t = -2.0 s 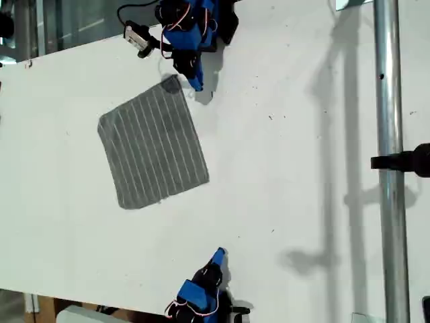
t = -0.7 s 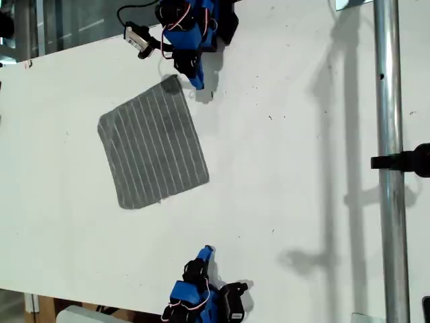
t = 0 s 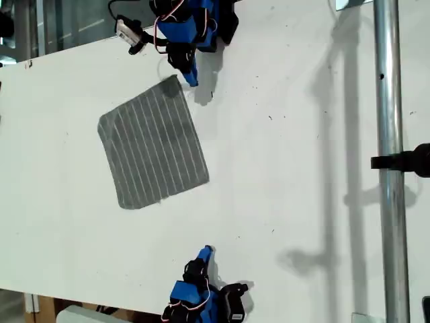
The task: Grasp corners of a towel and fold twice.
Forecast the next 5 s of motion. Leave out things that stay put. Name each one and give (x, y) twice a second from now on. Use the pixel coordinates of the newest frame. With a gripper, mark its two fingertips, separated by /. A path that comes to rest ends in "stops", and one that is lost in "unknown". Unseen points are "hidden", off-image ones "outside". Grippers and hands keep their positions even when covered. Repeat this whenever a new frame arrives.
robot's left gripper: (210, 248)/(210, 248) (210, 248)/(210, 248) (203, 251)/(203, 250) (191, 247)/(191, 244) (174, 233)/(175, 230) (183, 196)/(187, 187) (193, 181)/(199, 171) (197, 168)/(201, 158) (202, 174)/(204, 168) (203, 180)/(205, 171) (202, 188)/(205, 180)
robot's right gripper: (193, 85)/(193, 85) (153, 76)/(154, 67) (160, 73)/(164, 49) (172, 77)/(176, 54) (171, 82)/(172, 81) (172, 83)/(172, 83) (172, 84)/(172, 84) (174, 87)/(174, 86) (174, 87)/(174, 86) (175, 88)/(175, 88) (177, 92)/(177, 92)

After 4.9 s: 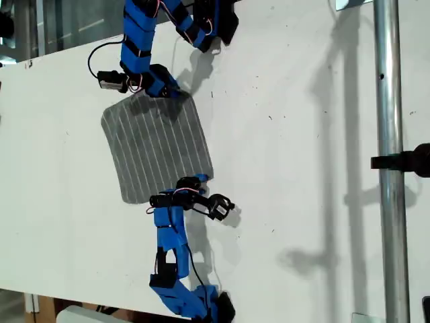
gray striped towel: (156, 144) (156, 144) (155, 146) (157, 151) (162, 154) (161, 156) (163, 158) (166, 158) (165, 159) (187, 163) (191, 167)
robot's left gripper: (202, 190)/(205, 182) (193, 160)/(195, 152) (205, 176)/(207, 166) (205, 190)/(208, 179) (207, 197)/(209, 186) (199, 194)/(202, 181) (198, 195)/(201, 181) (205, 200)/(210, 184) (209, 199)/(212, 193) (217, 204)/(217, 204) (225, 212)/(226, 212)
robot's right gripper: (177, 92)/(177, 92) (177, 92)/(177, 92) (177, 93)/(177, 93) (181, 100)/(181, 99) (186, 108)/(186, 108) (185, 109)/(185, 109) (185, 109)/(185, 108) (185, 108)/(185, 108) (184, 108)/(184, 108) (201, 109)/(201, 109) (206, 110)/(206, 109)

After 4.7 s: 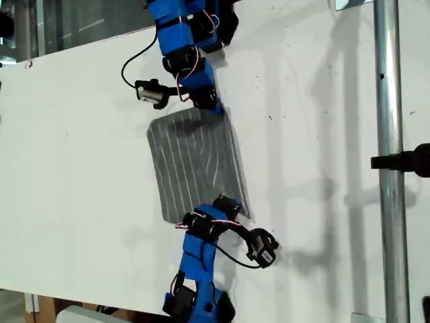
gray striped towel: (196, 164) (189, 168) (181, 172) (176, 175) (179, 172) (180, 169) (180, 169) (182, 169) (188, 155) (192, 131) (190, 144)
robot's left gripper: (234, 211)/(235, 210) (205, 207)/(205, 207) (166, 214)/(166, 213) (180, 220)/(180, 220) (195, 223)/(198, 209) (191, 250)/(192, 229) (209, 262)/(209, 244) (219, 259)/(216, 251) (221, 257)/(219, 252) (223, 256)/(222, 252) (225, 256)/(224, 251)
robot's right gripper: (218, 107)/(218, 107) (186, 112)/(186, 111) (143, 136)/(143, 136) (157, 135)/(157, 134) (173, 131)/(172, 125) (159, 105)/(158, 89) (161, 99)/(164, 80) (169, 143)/(169, 136) (170, 96)/(170, 95) (175, 123)/(175, 123) (171, 161)/(170, 150)

